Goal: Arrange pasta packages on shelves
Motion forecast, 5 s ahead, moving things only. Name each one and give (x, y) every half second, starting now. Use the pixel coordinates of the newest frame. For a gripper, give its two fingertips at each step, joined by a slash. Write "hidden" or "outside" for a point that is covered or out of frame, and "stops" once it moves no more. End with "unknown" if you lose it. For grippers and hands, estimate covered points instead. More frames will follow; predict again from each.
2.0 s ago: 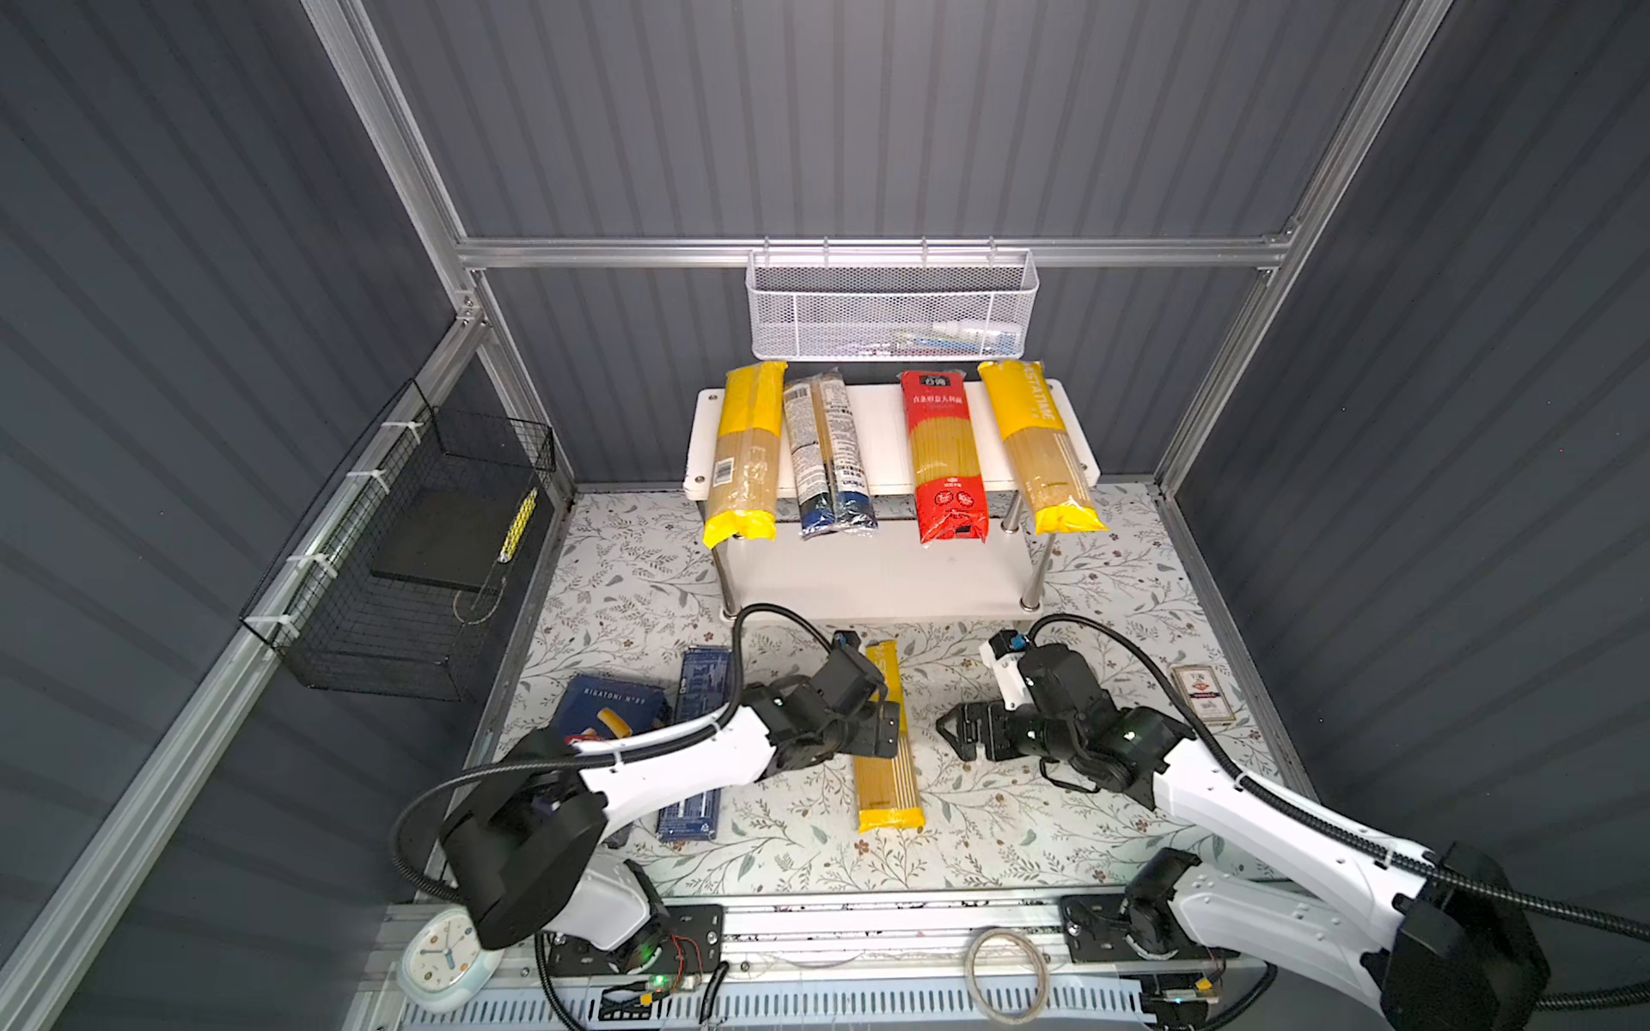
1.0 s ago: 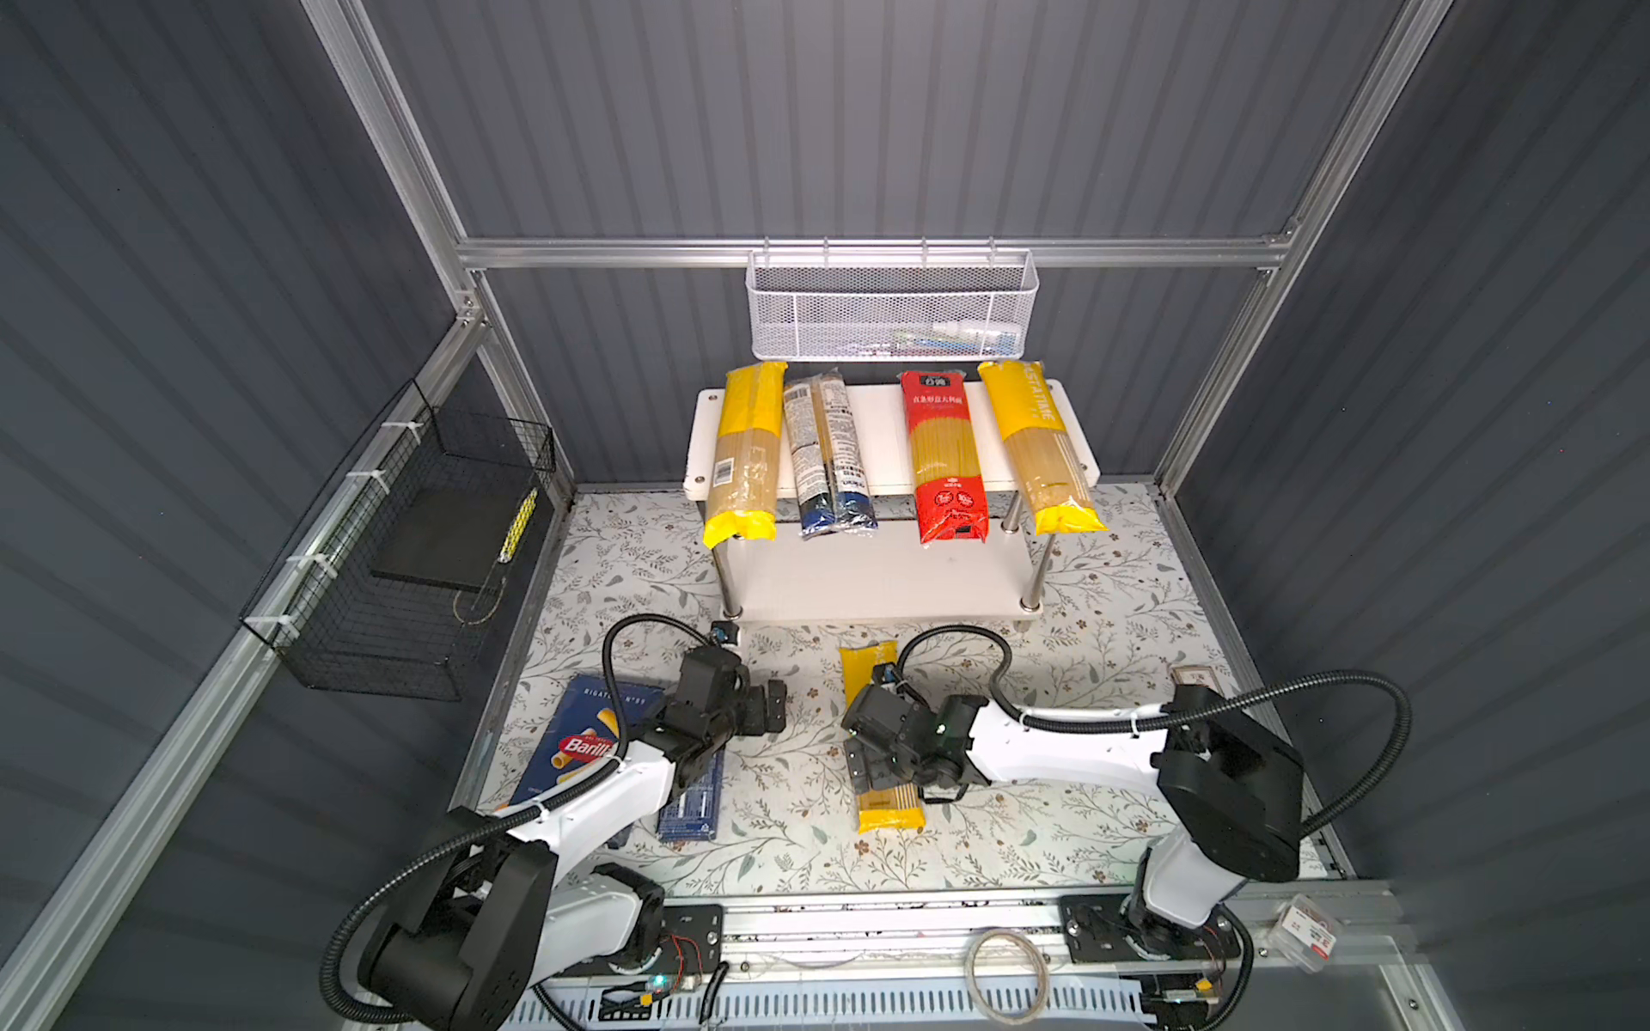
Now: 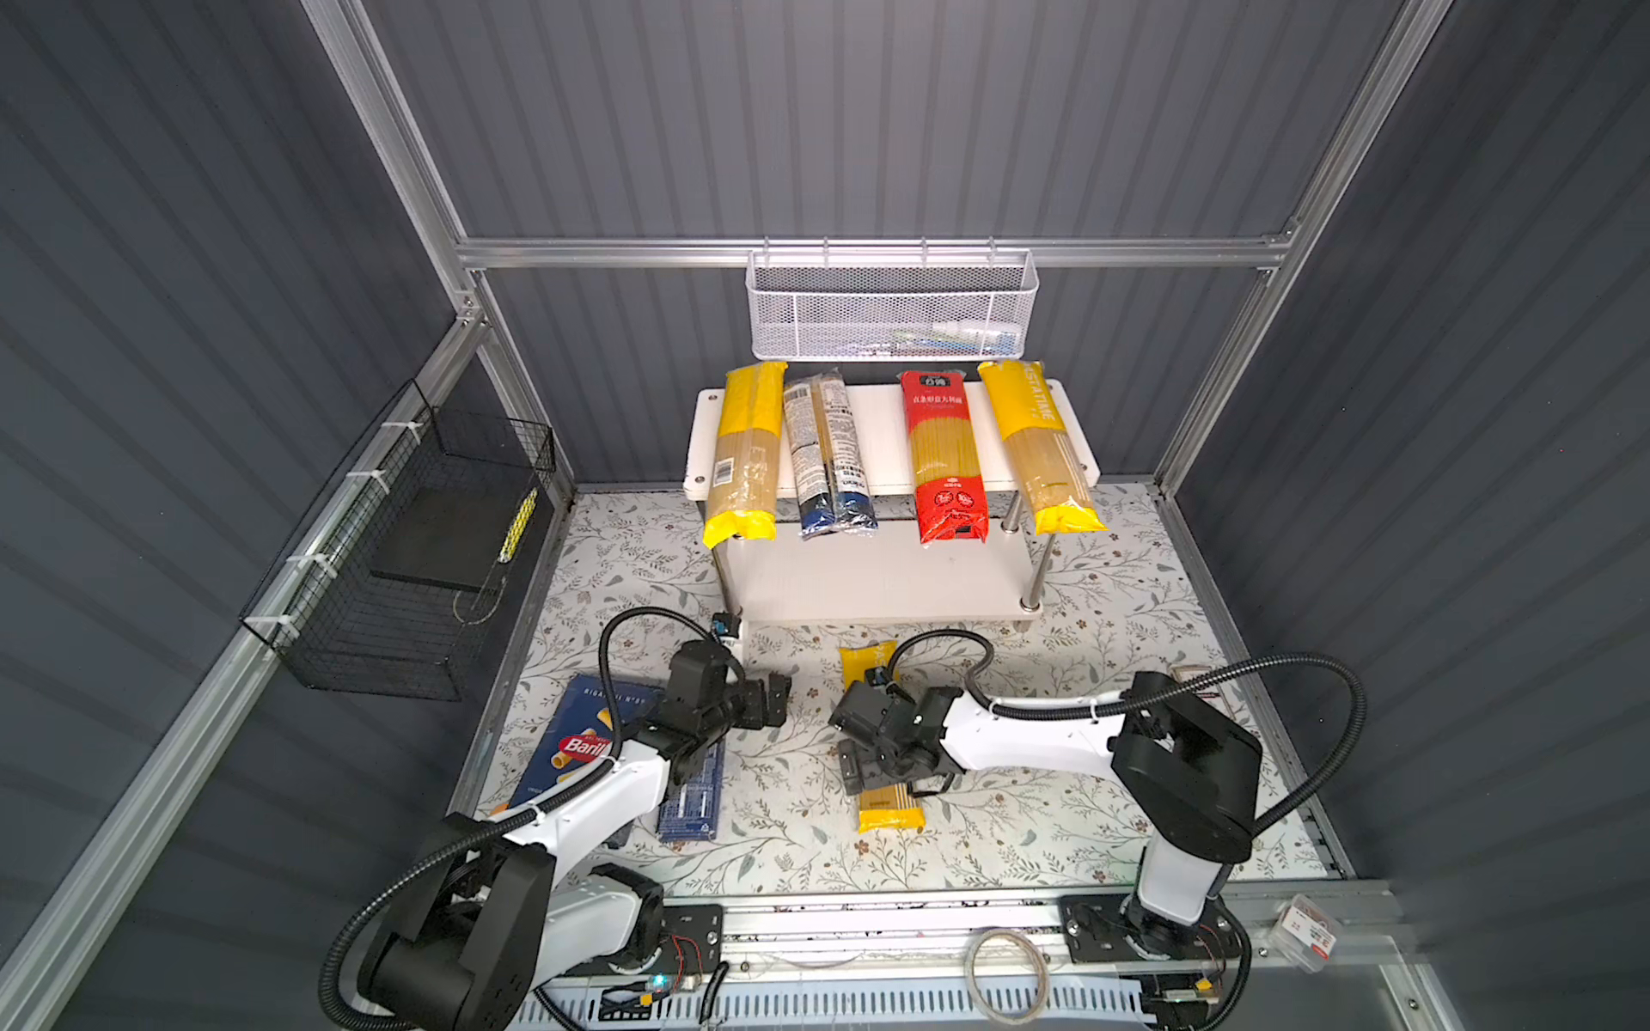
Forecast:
yellow spaghetti bag: (882, 737) (882, 737) (882, 737) (882, 737) (887, 735) (900, 740) (931, 726) (963, 712) (985, 708) (974, 747) (974, 747)
right gripper: (848, 791)/(838, 742) (846, 786)/(835, 737) (848, 784)/(840, 735) (858, 780)/(850, 733) (870, 777)/(862, 735) (890, 781)/(879, 740) (927, 768)/(918, 727) (965, 755)/(957, 714) (990, 740)/(982, 694) (983, 740)/(972, 685) (952, 775)/(942, 724)

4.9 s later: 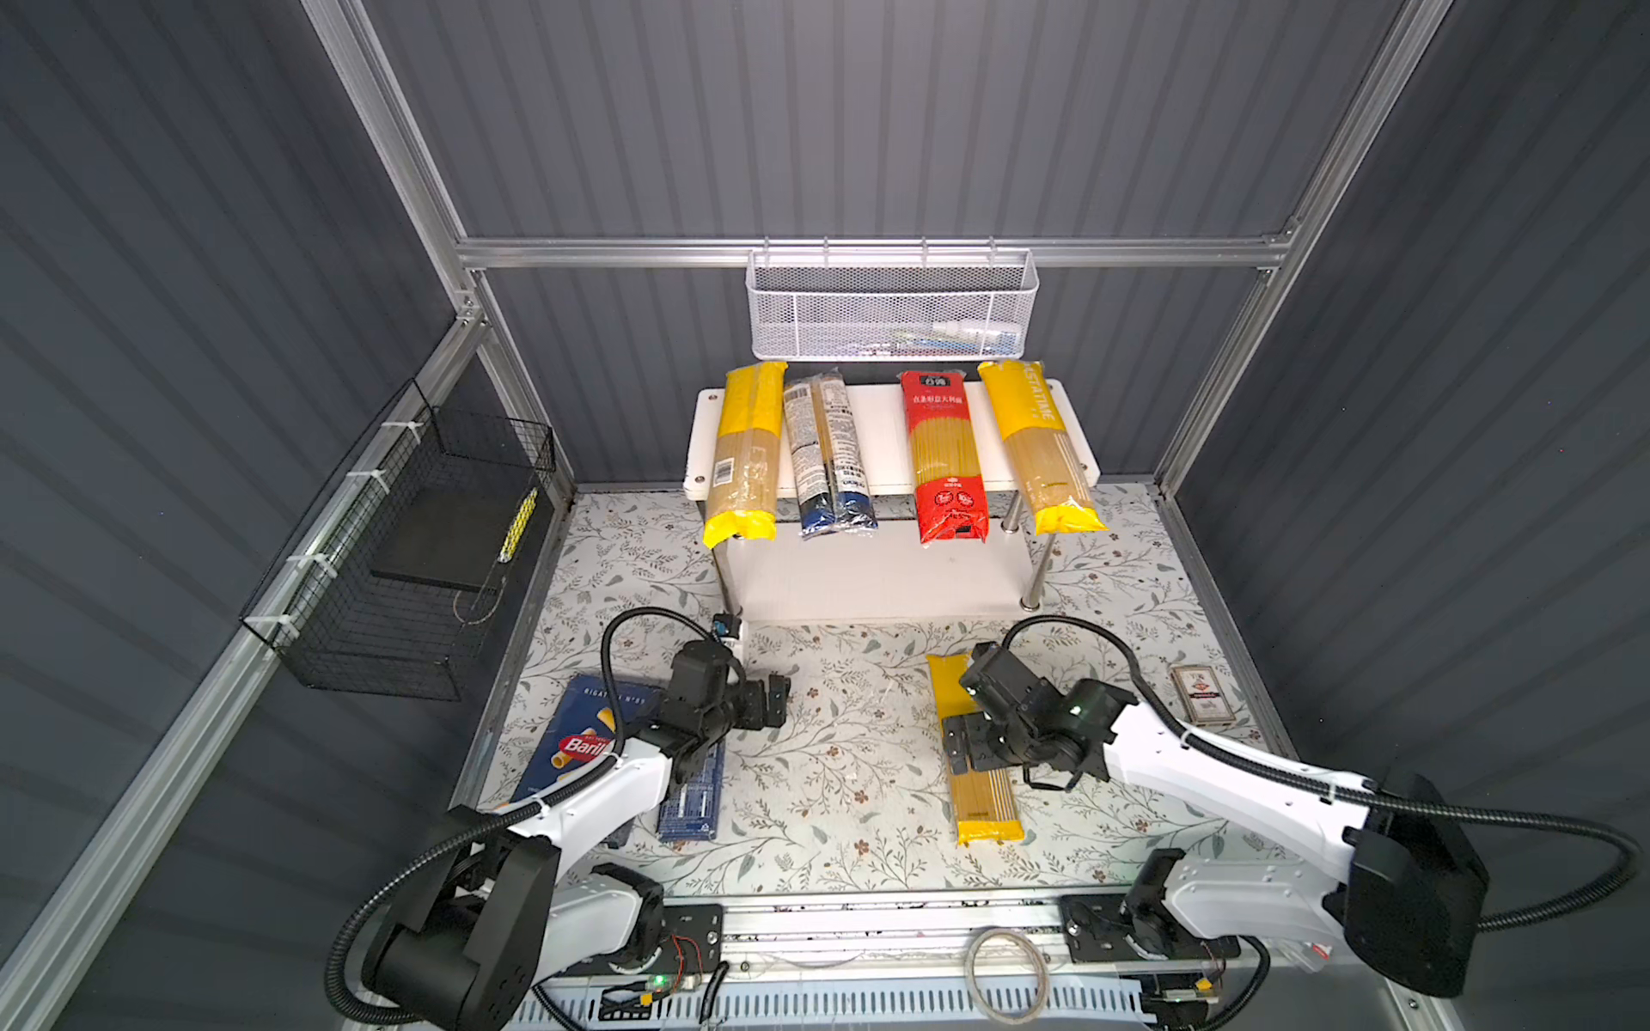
yellow spaghetti bag: (974, 747) (974, 747) (974, 747) (978, 748) (988, 749) (998, 735) (1001, 690) (1001, 650) (994, 625) (985, 603) (977, 588)
right gripper: (954, 773)/(944, 722) (946, 781)/(936, 731) (938, 782)/(928, 733) (942, 776)/(932, 730) (962, 778)/(954, 737) (985, 771)/(977, 729) (986, 726)/(980, 684) (986, 686)/(981, 642) (978, 659)/(975, 617) (970, 636)/(967, 595) (957, 619)/(954, 575)

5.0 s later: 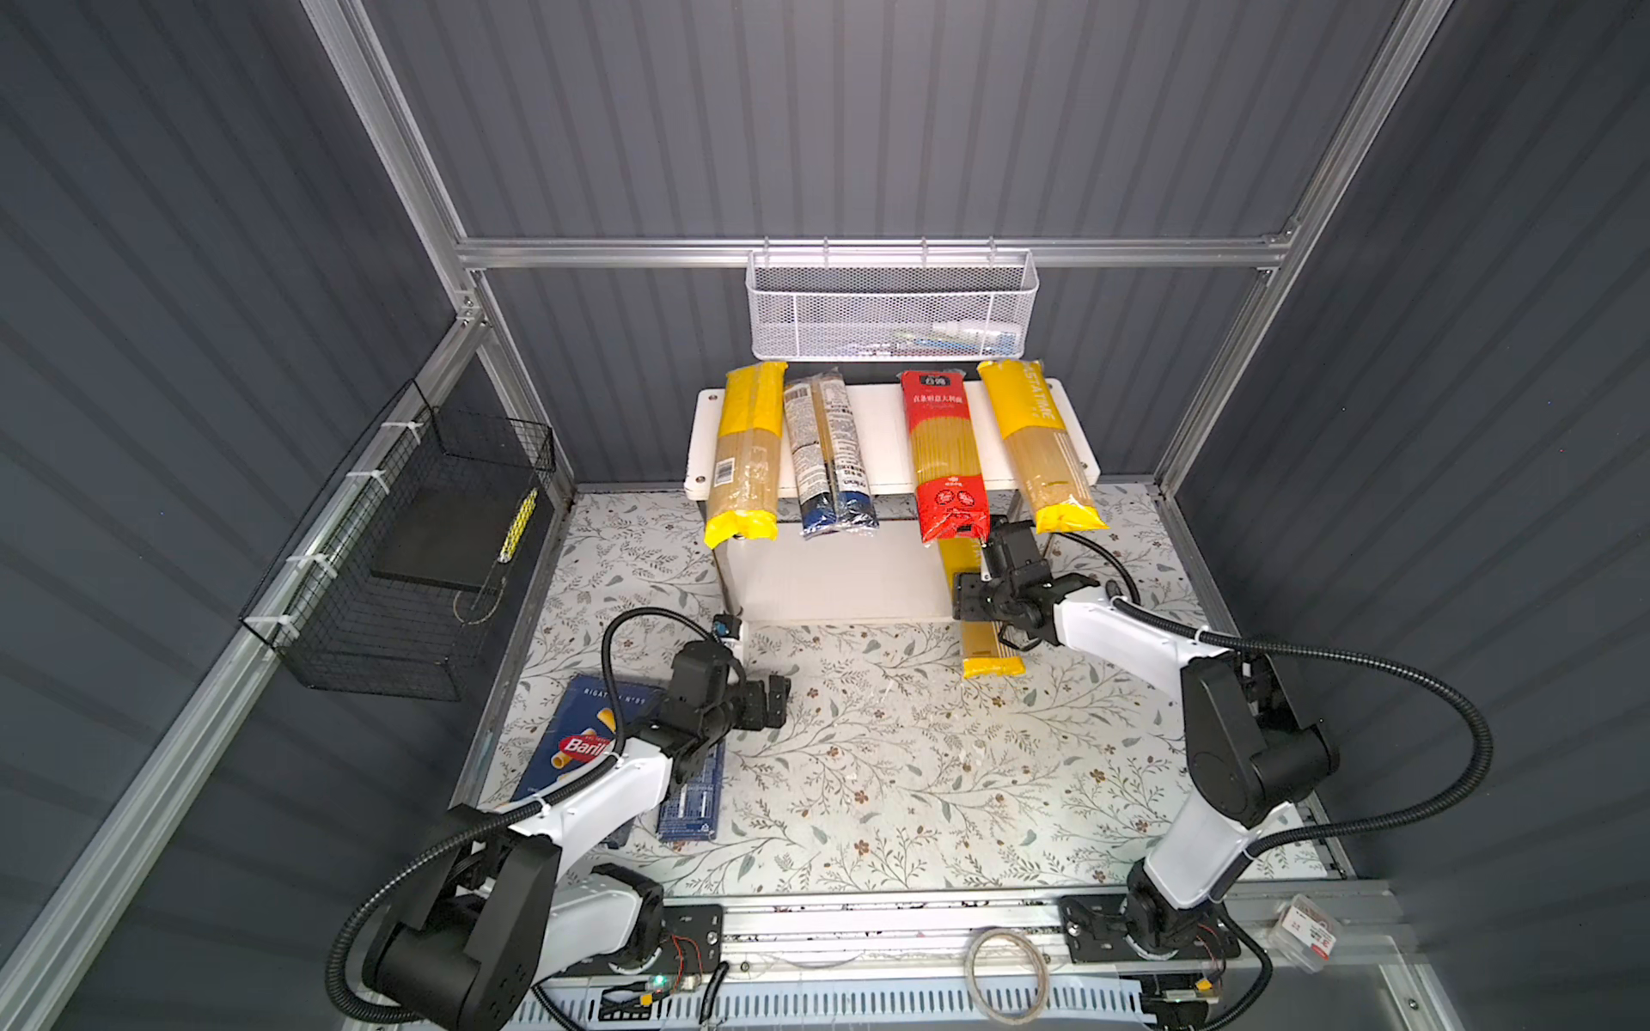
left gripper: (789, 675)/(784, 724) (789, 675)/(784, 724) (789, 675)/(784, 724) (789, 675)/(784, 724) (789, 675)/(784, 724) (789, 675)/(784, 724) (788, 673)/(784, 722) (777, 667)/(776, 715) (780, 689)/(778, 736) (775, 704)/(772, 748) (759, 702)/(761, 746)
right gripper: (957, 619)/(954, 575) (972, 639)/(972, 590) (985, 717)/(977, 665) (968, 729)/(956, 682) (953, 737)/(937, 693) (944, 717)/(931, 673) (932, 696)/(919, 656) (915, 697)/(901, 658) (913, 743)/(891, 703) (923, 759)/(896, 718) (924, 762)/(895, 721)

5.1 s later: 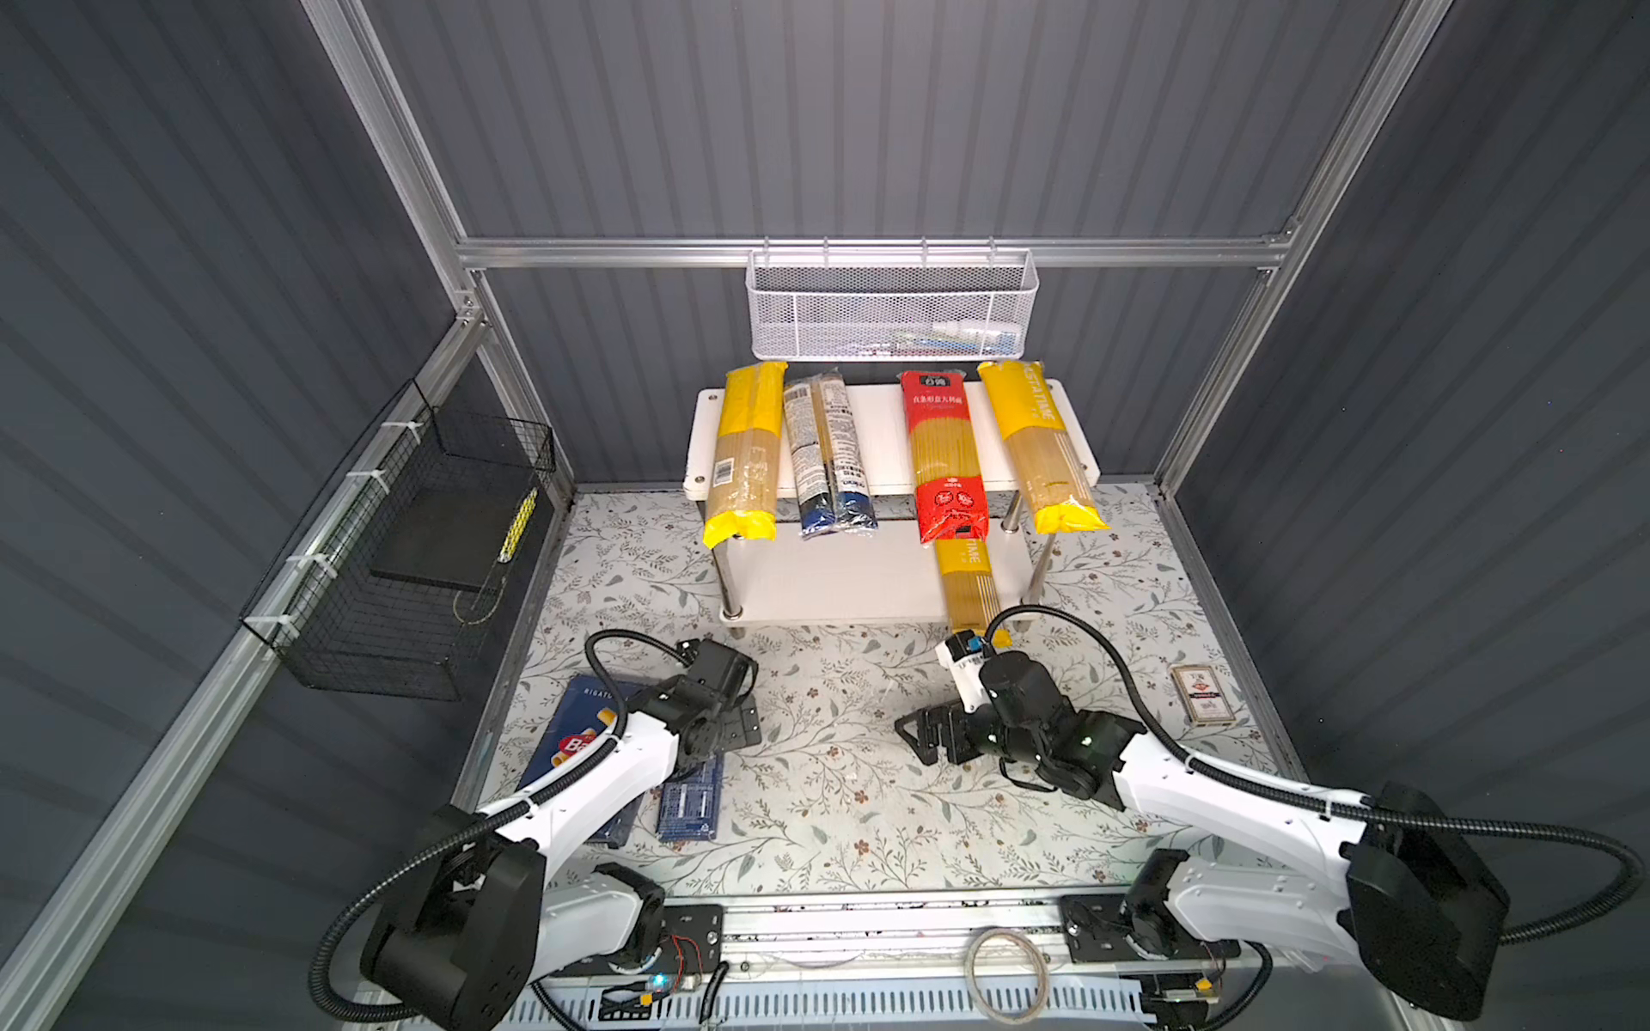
narrow blue spaghetti box: (696, 742) (711, 742) (747, 740) (770, 740) (787, 740) (825, 745) (825, 745) (825, 745) (825, 745) (833, 742) (843, 742)
left gripper: (755, 701)/(758, 745) (762, 701)/(769, 747) (782, 698)/(790, 746) (789, 691)/(797, 740) (810, 699)/(815, 748) (843, 701)/(845, 750) (758, 655)/(768, 704) (741, 677)/(751, 723) (750, 686)/(753, 732) stops
right gripper: (923, 763)/(895, 722) (917, 761)/(890, 720) (902, 765)/(876, 725) (878, 775)/(851, 735) (876, 776)/(850, 735) (889, 783)/(867, 739) (800, 796)/(790, 747) (789, 796)/(778, 747) (786, 796)/(776, 747) (802, 796)/(792, 747) (825, 796)/(812, 750)

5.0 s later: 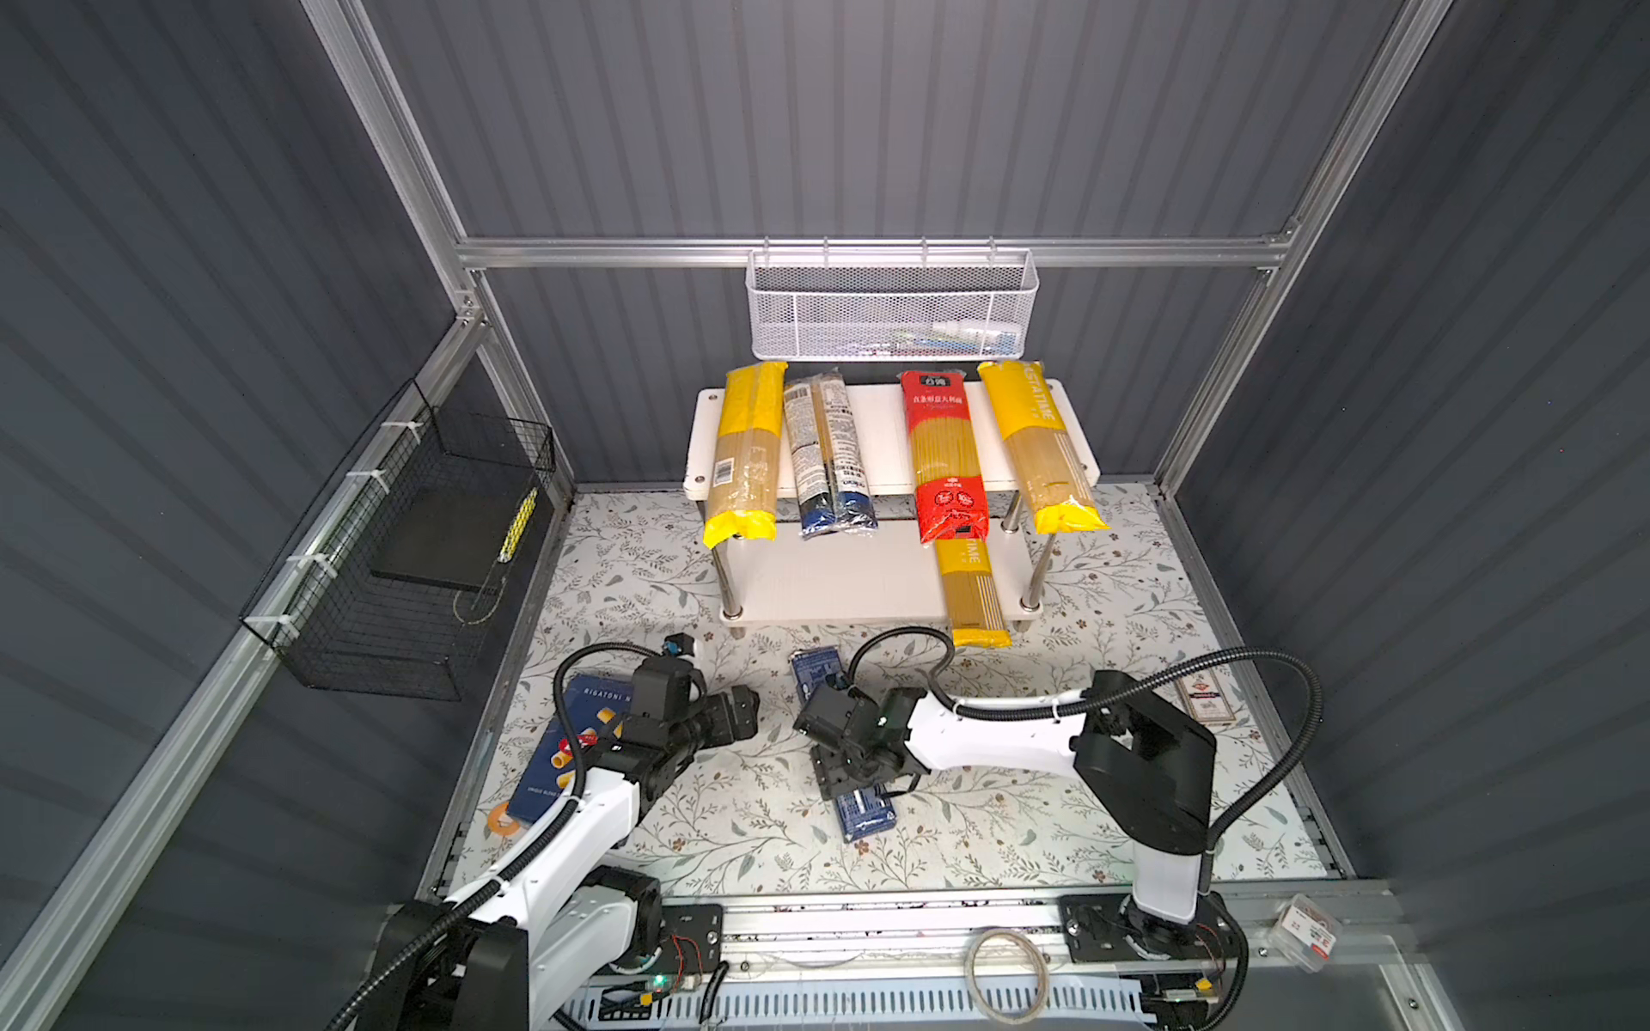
narrow blue spaghetti box: (843, 742) (843, 740) (853, 738) (869, 721) (884, 701) (910, 652) (913, 608) (908, 590) stops
right gripper: (825, 796)/(812, 750) (836, 792)/(823, 748) (846, 791)/(835, 747) (861, 782)/(850, 739) (876, 771)/(866, 729) (897, 722)/(892, 680) (897, 673)/(895, 631) (893, 648)/(890, 606) (881, 623)/(882, 578) (876, 656)/(877, 608) (874, 714)/(871, 662)

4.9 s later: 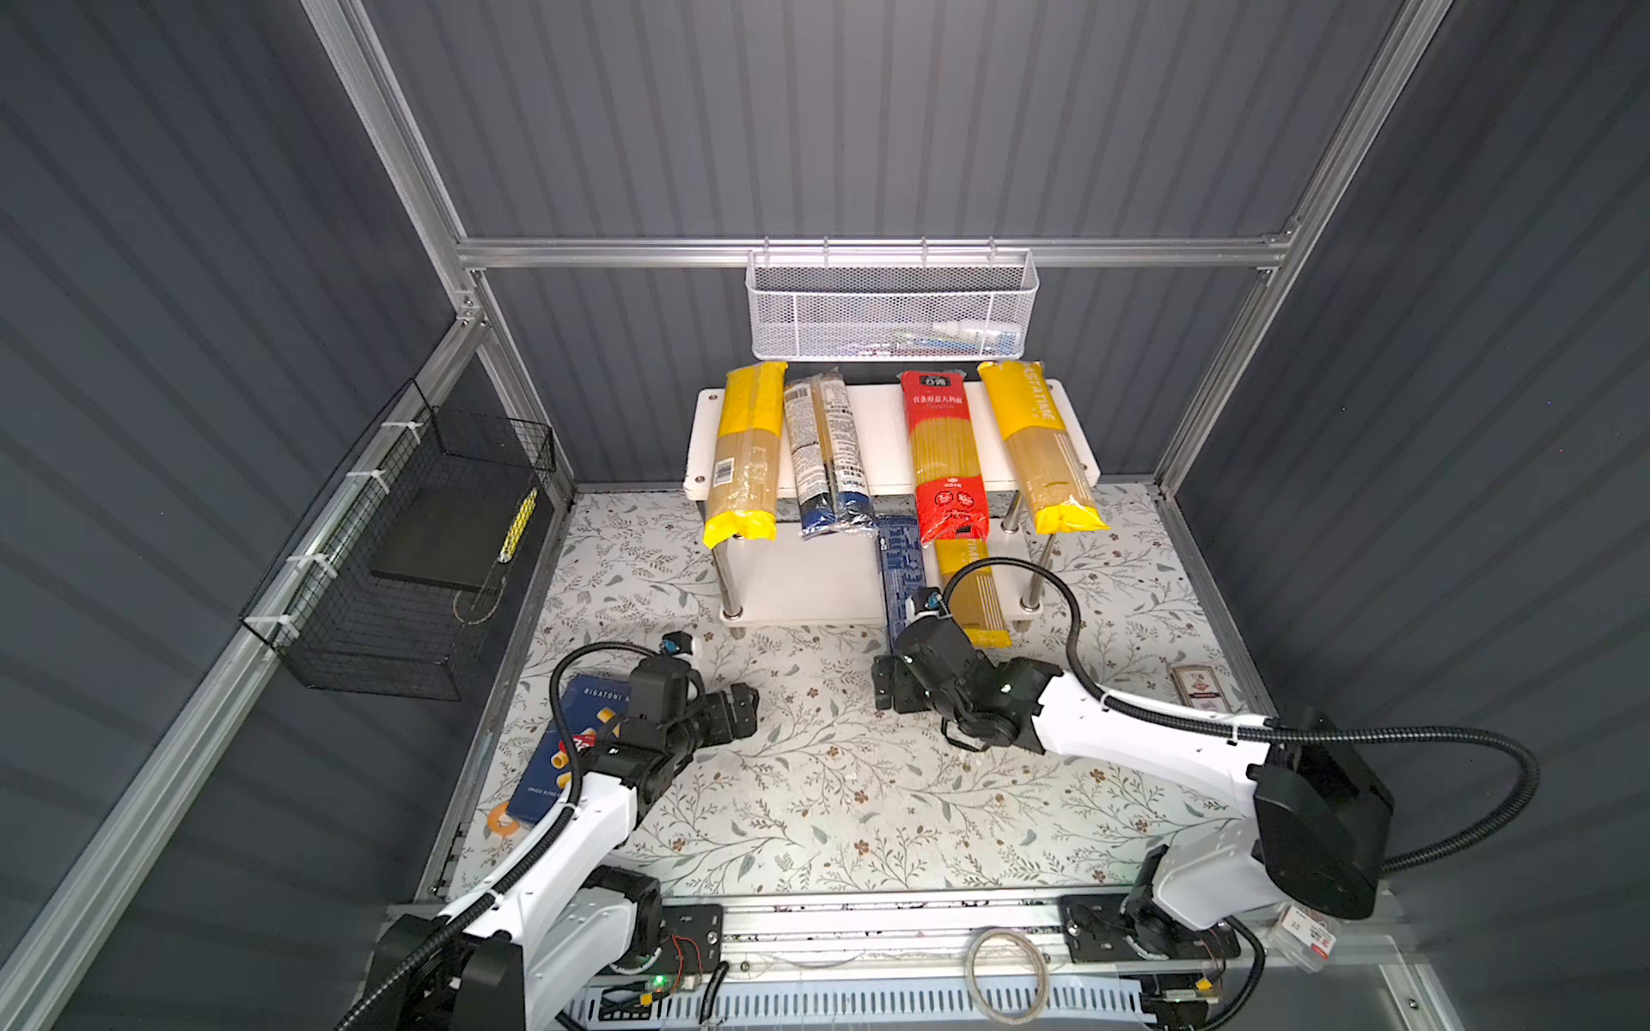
wide blue Barilla box: (590, 755) (590, 755) (590, 755) (590, 755) (590, 755) (590, 755) (590, 755) (590, 755) (590, 755) (602, 759) (642, 785)
left gripper: (755, 686)/(755, 735) (755, 686)/(755, 735) (754, 684)/(754, 733) (752, 684)/(752, 733) (737, 670)/(745, 719) (710, 660)/(719, 705) (683, 650)/(693, 691) (630, 646)/(648, 683) (602, 645)/(624, 681) (604, 644)/(629, 680) (629, 661)/(658, 692)
right gripper: (876, 709)/(874, 657) (868, 727)/(864, 676) (864, 720)/(858, 670) (860, 705)/(854, 656) (861, 714)/(848, 668) (877, 746)/(855, 702) (892, 778)/(861, 737) (903, 785)/(867, 742) stops

